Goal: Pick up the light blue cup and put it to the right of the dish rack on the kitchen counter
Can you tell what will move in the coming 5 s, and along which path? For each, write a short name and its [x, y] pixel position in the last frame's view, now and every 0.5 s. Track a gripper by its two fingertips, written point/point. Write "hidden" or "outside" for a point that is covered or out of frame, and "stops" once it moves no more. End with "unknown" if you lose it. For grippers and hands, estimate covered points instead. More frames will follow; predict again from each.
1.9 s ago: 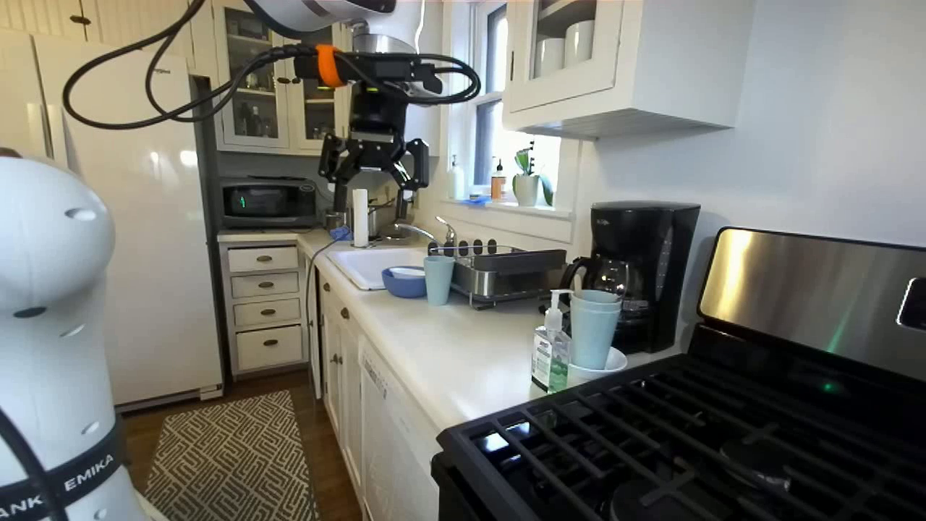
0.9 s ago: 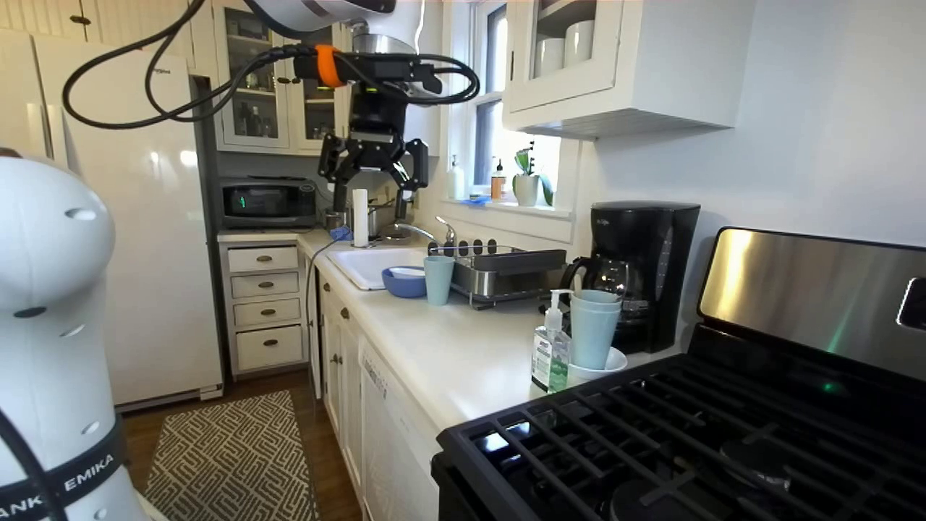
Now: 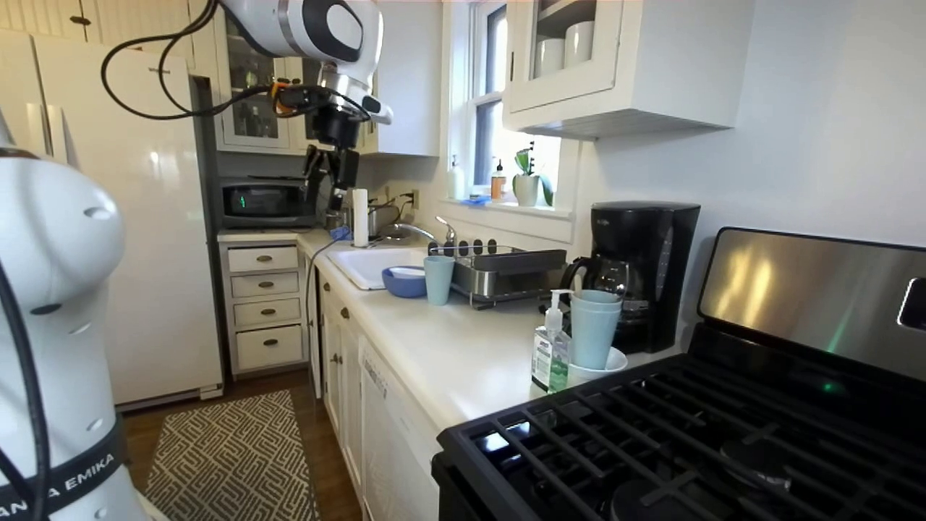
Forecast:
gripper: [335, 210]/[313, 203] [364, 227]/[357, 217] [376, 237]/[376, 225] [378, 235]/[378, 222] [399, 247]/[400, 231] [416, 260]/[416, 244] [428, 264]/[429, 251] [437, 268]/[439, 257] [439, 269]/[441, 262] stops

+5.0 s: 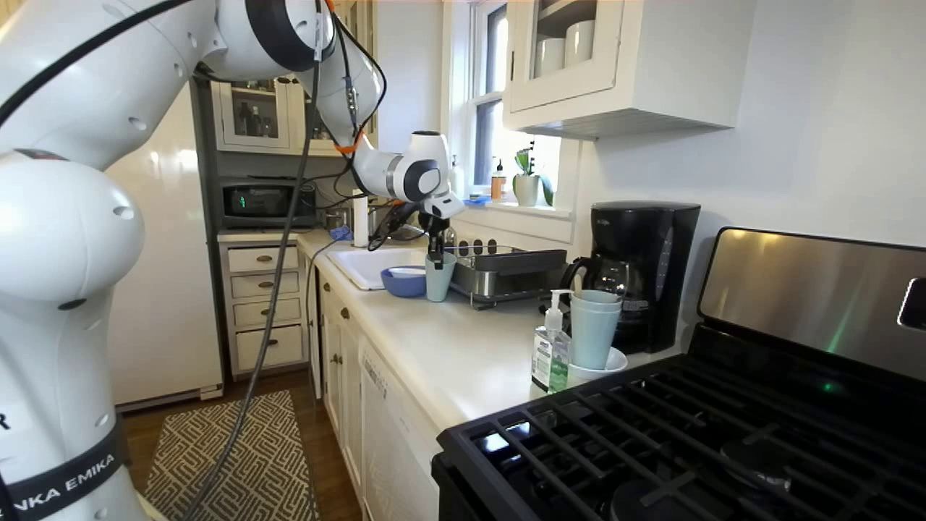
light blue cup: [438, 276] [443, 271] [447, 266] [463, 270] [487, 282] [506, 290] [513, 291] [521, 291] [527, 294] stops
gripper: [440, 267]/[440, 266] [444, 261]/[444, 260] [449, 249]/[450, 249] [464, 244]/[464, 244] [491, 258]/[491, 257] [500, 276]/[500, 275] [507, 275]/[508, 275] [515, 275]/[515, 275] [522, 278]/[522, 277] [518, 278]/[526, 270] [515, 262]/[522, 248]

